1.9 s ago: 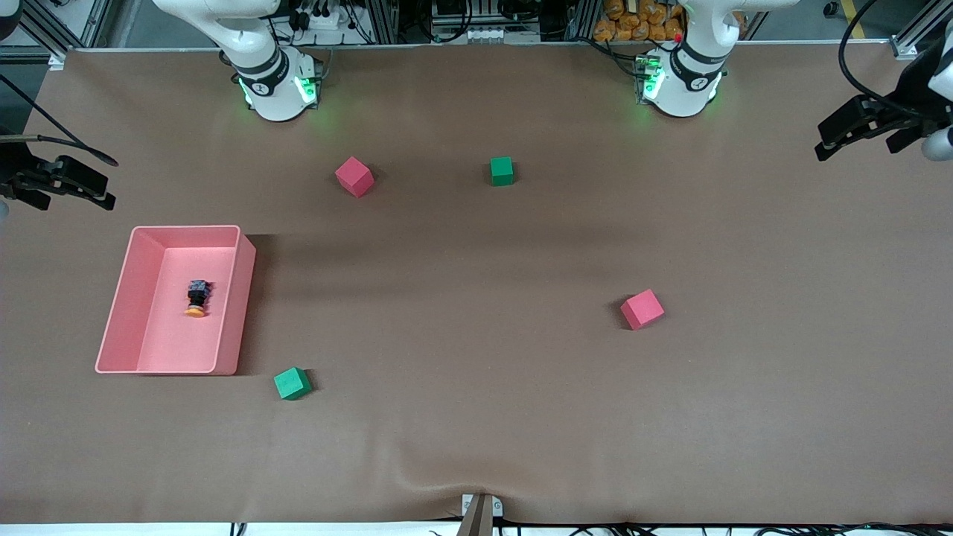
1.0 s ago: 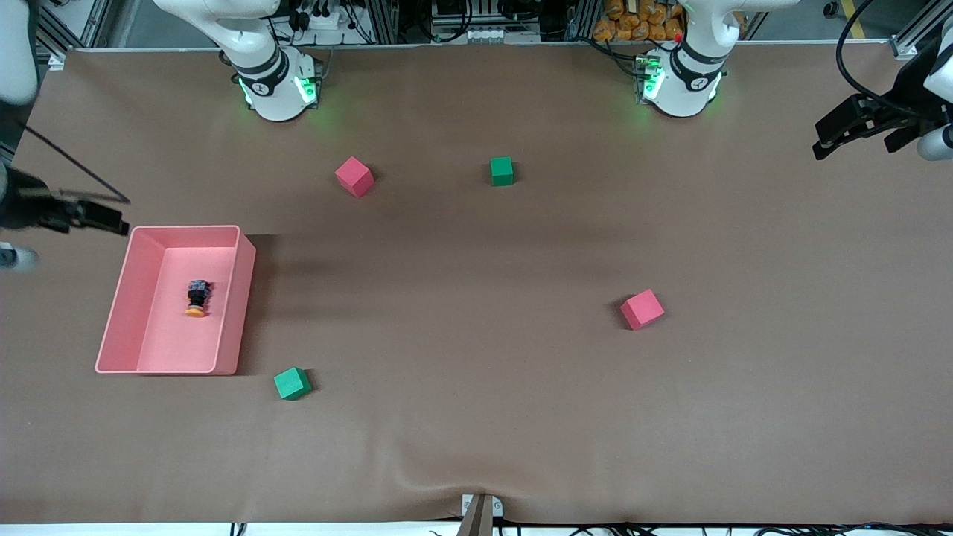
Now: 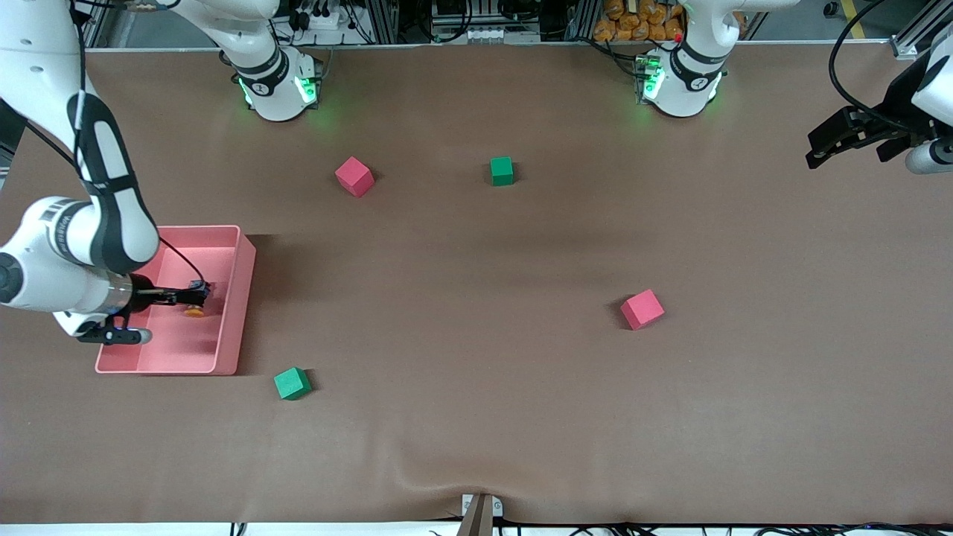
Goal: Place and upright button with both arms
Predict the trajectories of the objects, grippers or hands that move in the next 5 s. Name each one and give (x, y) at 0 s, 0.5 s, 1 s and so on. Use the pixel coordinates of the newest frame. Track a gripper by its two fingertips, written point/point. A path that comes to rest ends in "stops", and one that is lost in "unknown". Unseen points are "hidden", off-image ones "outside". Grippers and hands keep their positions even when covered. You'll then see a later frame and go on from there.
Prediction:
black push button with orange cap: (197, 298) (197, 298) (197, 298) (176, 296) (181, 289) (340, 294) (467, 291) (499, 284) stops
robot's left gripper: (812, 164)/(877, 156) (812, 169)/(877, 161) (810, 169)/(875, 161) (810, 170)/(875, 163) (809, 171)/(874, 164) (802, 167)/(867, 160) (801, 166)/(867, 160) (787, 184)/(851, 179) (737, 210)/(796, 209) (689, 226)/(744, 228) (595, 252)/(642, 253)
robot's right gripper: (158, 298)/(196, 300) (173, 300)/(209, 300) (183, 303)/(212, 301) (172, 301)/(185, 300) (162, 293)/(176, 293) (334, 299)/(350, 300) (469, 298)/(483, 297) (491, 289)/(505, 288) (481, 297)/(516, 293) (393, 326)/(437, 329) (237, 301)/(282, 315)

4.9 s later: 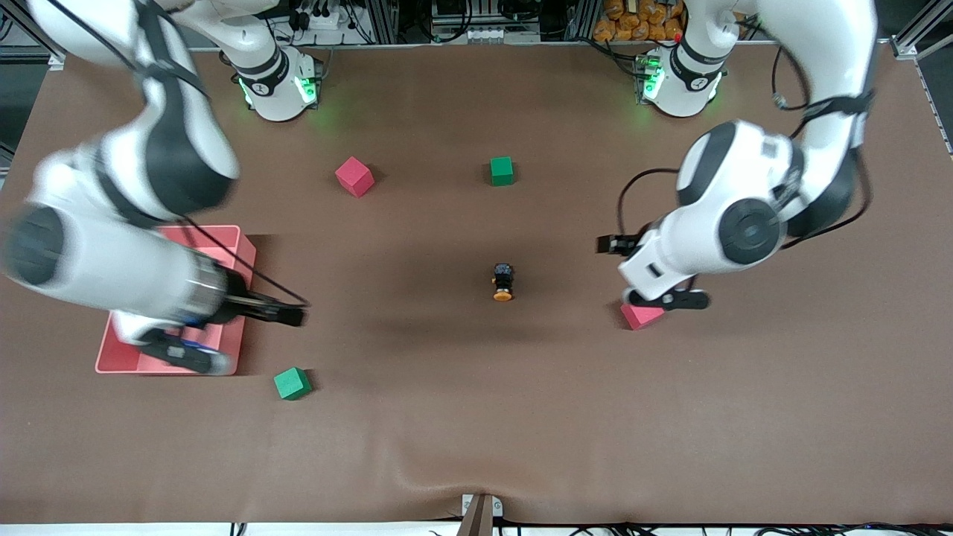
black push button with orange cap: (503, 281) (503, 281) hidden hidden hidden hidden (476, 280) (462, 282) (447, 284) stops
robot's left gripper: (608, 248)/(655, 250) (518, 273)/(559, 271) (490, 280)/(528, 278) (487, 276)/(522, 274) (495, 277)/(512, 277) (486, 281)/(504, 280) (459, 274)/(478, 271) (449, 276)/(467, 271) (434, 286)/(451, 282) (436, 292)/(454, 290) (426, 283)/(460, 277)
robot's right gripper: (258, 306)/(304, 319) (126, 254)/(176, 269) (65, 204)/(121, 214) (55, 184)/(113, 186) (23, 187)/(90, 187) (16, 185)/(84, 185) (18, 184)/(85, 184) stops

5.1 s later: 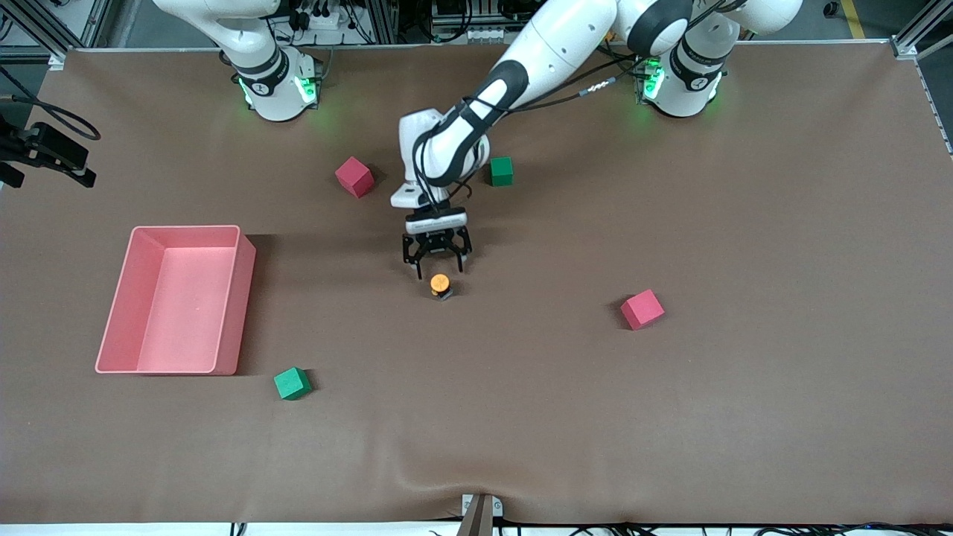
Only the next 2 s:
robot's left gripper: (422, 278)/(458, 271) (414, 229)/(449, 212) (453, 205)/(496, 181) (600, 199)/(655, 176) (721, 191)/(784, 181)

